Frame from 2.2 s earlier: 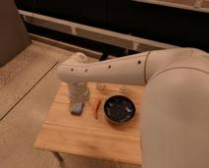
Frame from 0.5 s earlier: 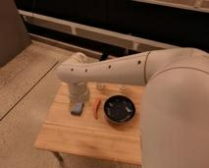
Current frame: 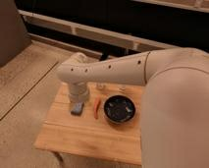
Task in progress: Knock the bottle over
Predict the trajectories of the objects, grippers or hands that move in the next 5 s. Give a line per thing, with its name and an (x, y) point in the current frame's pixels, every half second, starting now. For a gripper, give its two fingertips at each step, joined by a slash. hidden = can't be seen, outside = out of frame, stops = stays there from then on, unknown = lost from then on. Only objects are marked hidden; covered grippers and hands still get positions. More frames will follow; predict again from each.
robot's right gripper: (72, 110)/(93, 108) (72, 110)/(93, 108) (72, 99)/(92, 98) (68, 95)/(87, 98) (68, 94)/(86, 97) (73, 88)/(90, 90) (80, 83)/(96, 86) (89, 77)/(104, 81) (99, 69)/(115, 73) (101, 71)/(116, 74) (101, 72)/(117, 73)

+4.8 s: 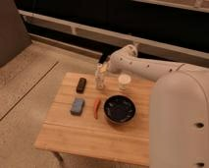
small white plastic bottle: (100, 77) (100, 77) (93, 78) (86, 79) (72, 86) (53, 98) (40, 117) (18, 135) stops
robot's right gripper: (101, 72)/(117, 74) (104, 71)/(119, 72) (108, 72)/(123, 72) (94, 71)/(109, 70) (93, 68)/(107, 70) stops

